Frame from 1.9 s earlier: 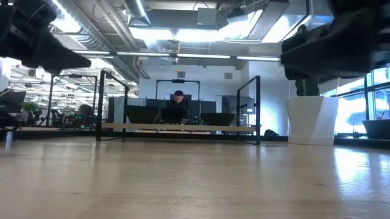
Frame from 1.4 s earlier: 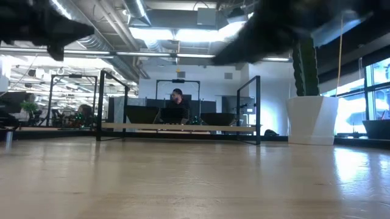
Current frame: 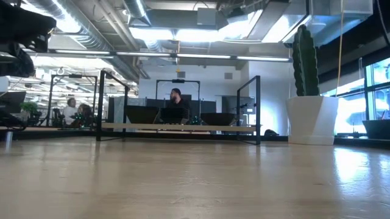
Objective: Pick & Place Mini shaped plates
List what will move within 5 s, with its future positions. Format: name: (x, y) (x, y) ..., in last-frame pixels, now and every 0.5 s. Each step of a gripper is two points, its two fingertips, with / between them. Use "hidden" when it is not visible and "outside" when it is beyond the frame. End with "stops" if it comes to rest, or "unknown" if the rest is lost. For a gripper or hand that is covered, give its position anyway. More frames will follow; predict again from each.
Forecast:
robot's left gripper: (54, 21)/(53, 20) (54, 25)/(54, 25) (61, 26)/(61, 26) outside outside outside outside outside outside outside (113, 18)/(113, 18)
robot's right gripper: outside outside outside outside outside outside outside outside outside outside (267, 4)/(266, 4)

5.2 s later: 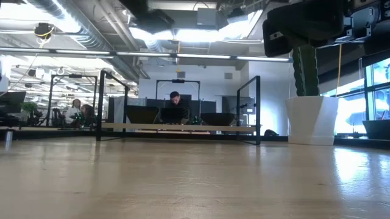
mini black plate: (155, 21) (176, 57) (179, 86) (180, 101) (177, 103) (175, 105) stops
robot's left gripper: (144, 23)/(144, 23) (170, 58)/(170, 58) (175, 85)/(175, 85) (176, 102)/(176, 102) (174, 103)/(173, 103) (172, 104)/(171, 104) (171, 103)/(169, 105) (174, 94)/(170, 98) (175, 95)/(172, 98) (171, 99)/(167, 101) (173, 106)/(170, 108)
robot's right gripper: (268, 3)/(268, 3) (271, 3)/(270, 4) (273, 17)/(272, 18) stops

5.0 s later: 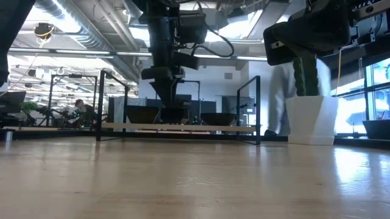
robot's left gripper: (173, 106)/(170, 108) (171, 104)/(169, 107) (169, 105)/(169, 105) (170, 105)/(169, 105) (172, 99)/(170, 102) (175, 95)/(174, 97) (172, 101)/(172, 101) (169, 91)/(169, 91) (115, 3)/(115, 3) outside outside

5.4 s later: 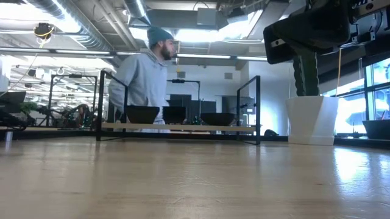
mini black plate: hidden hidden hidden hidden hidden (181, 94) (178, 99) (174, 102) (172, 106) (172, 109) (172, 109)
robot's left gripper: outside outside outside outside (175, 48)/(175, 48) (179, 95)/(179, 95) (177, 98)/(177, 98) (171, 102)/(171, 102) (170, 105)/(170, 105) (171, 105)/(170, 106) (173, 88)/(171, 89)
robot's right gripper: (274, 14)/(273, 15) (273, 13)/(272, 14) (274, 13)/(273, 14) (274, 16)/(273, 17) (275, 20)/(274, 20) (276, 27)/(275, 28) stops

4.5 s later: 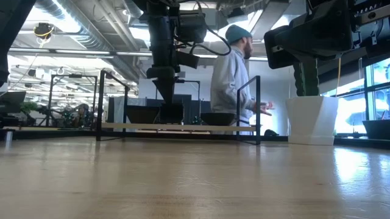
robot's left gripper: (171, 105)/(170, 106) (173, 88)/(171, 89) (146, 15)/(146, 14) outside outside outside (88, 13)/(88, 13) (100, 38)/(100, 38) (98, 39)/(98, 39) (101, 45)/(100, 45) (101, 45)/(100, 45)
robot's right gripper: (276, 26)/(275, 26) (276, 26)/(275, 26) (279, 13)/(278, 14) outside outside (326, 3)/(326, 4) (320, 15)/(319, 15) (315, 31)/(315, 31) stops

